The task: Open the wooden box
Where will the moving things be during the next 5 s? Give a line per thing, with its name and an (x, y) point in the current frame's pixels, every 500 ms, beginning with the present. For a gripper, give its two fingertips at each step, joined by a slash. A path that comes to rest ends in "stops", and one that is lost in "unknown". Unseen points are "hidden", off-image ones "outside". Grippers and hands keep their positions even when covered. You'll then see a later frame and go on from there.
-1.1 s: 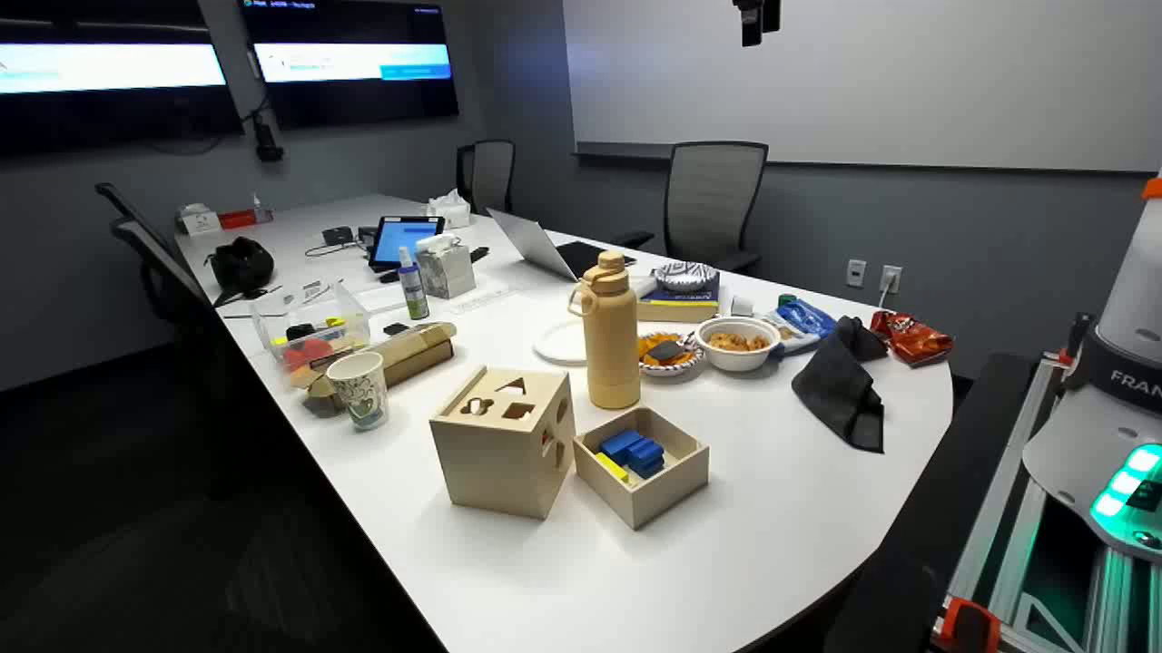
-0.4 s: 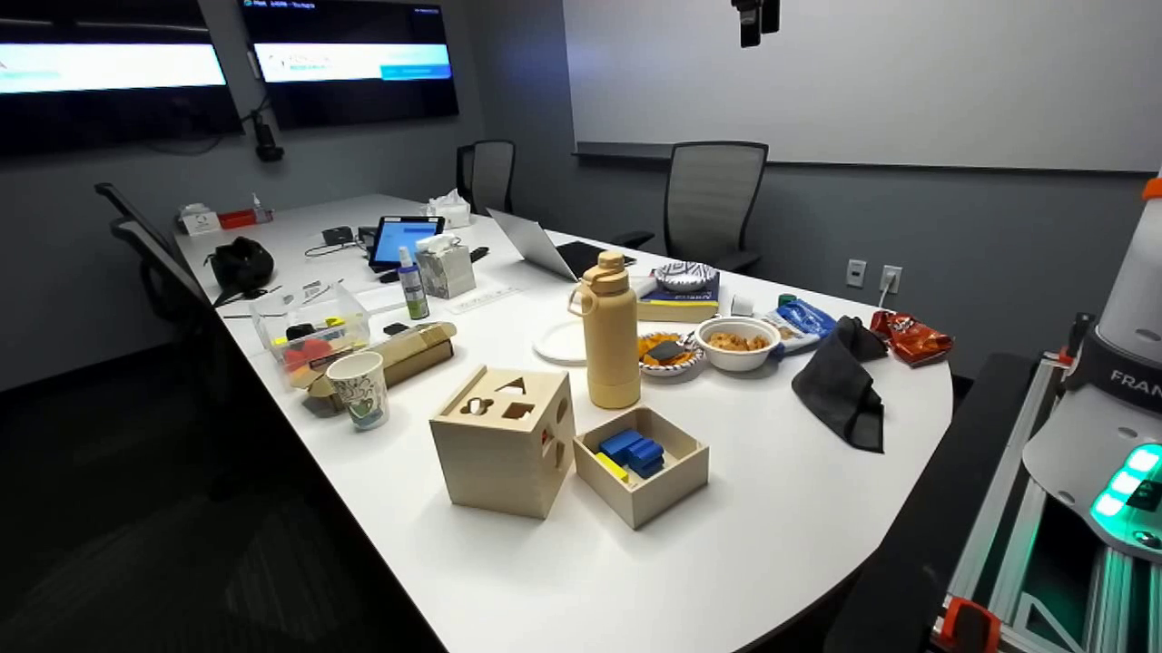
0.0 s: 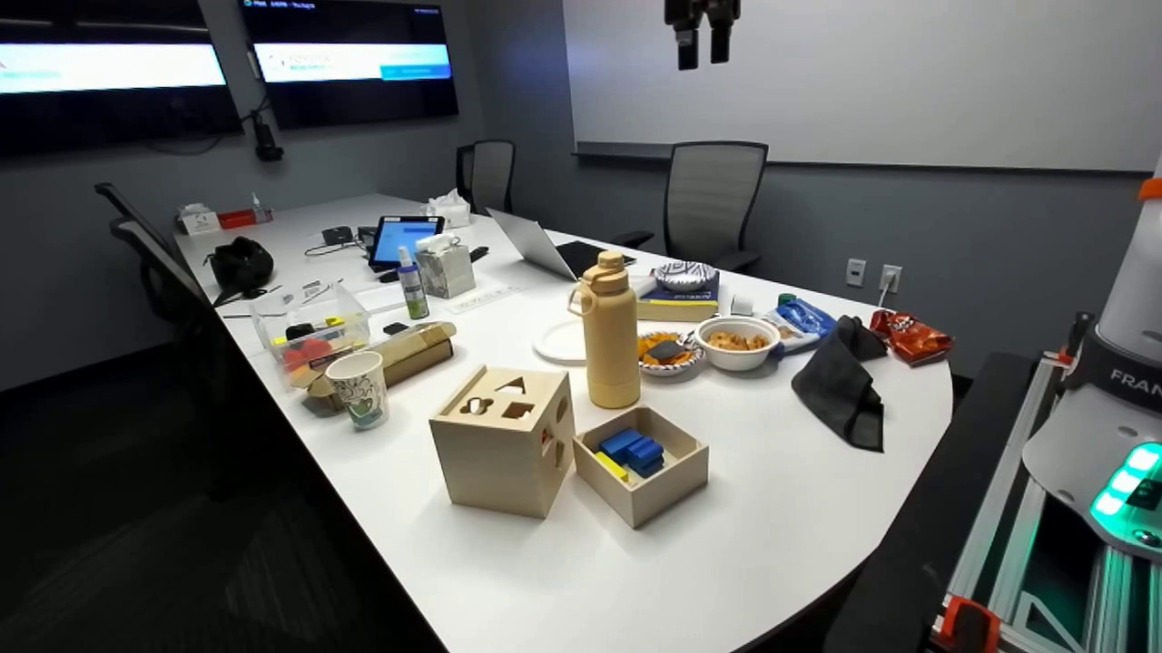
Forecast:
gripper: (722, 62)/(694, 70) (617, 128)/(568, 142) (580, 212)/(522, 236) (571, 267)/(514, 293) (553, 311)/(502, 340) (535, 343)/(488, 378) (531, 357)/(487, 395) stops

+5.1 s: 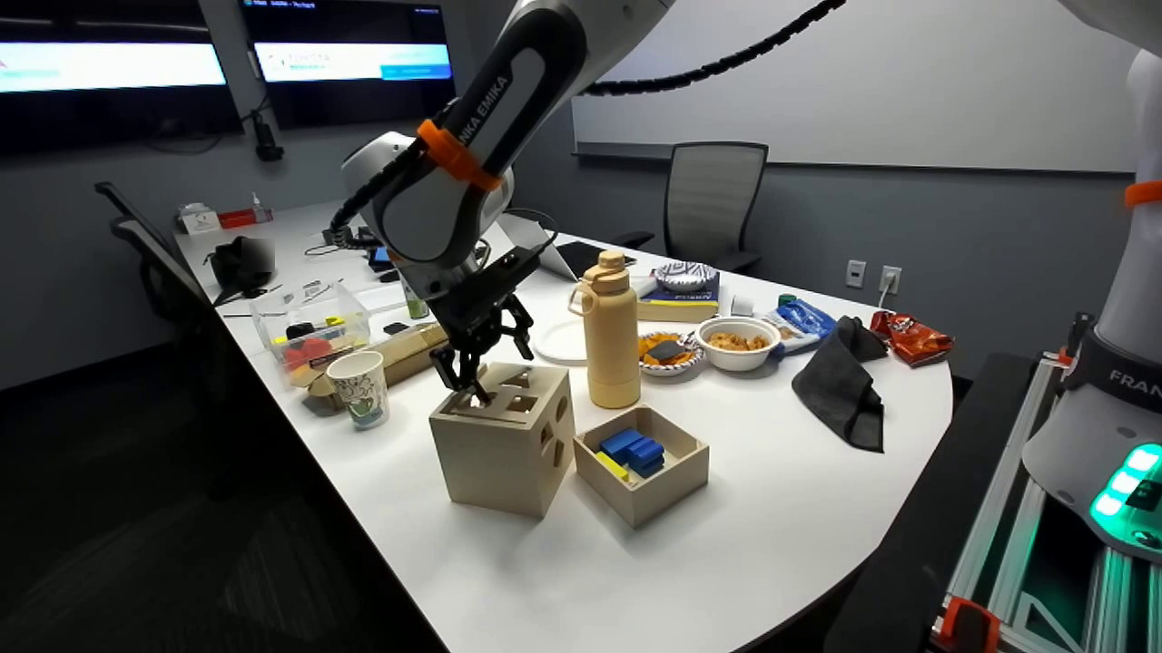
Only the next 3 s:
wooden box lid with shape holes: (507, 392) (511, 386) (516, 381) (520, 377) stops
gripper: (528, 358)/(489, 397) (532, 353)/(493, 392) (536, 348)/(498, 387) (542, 343)/(505, 382) (543, 340)/(507, 378) (544, 331)/(509, 370) (532, 324)/(494, 359)

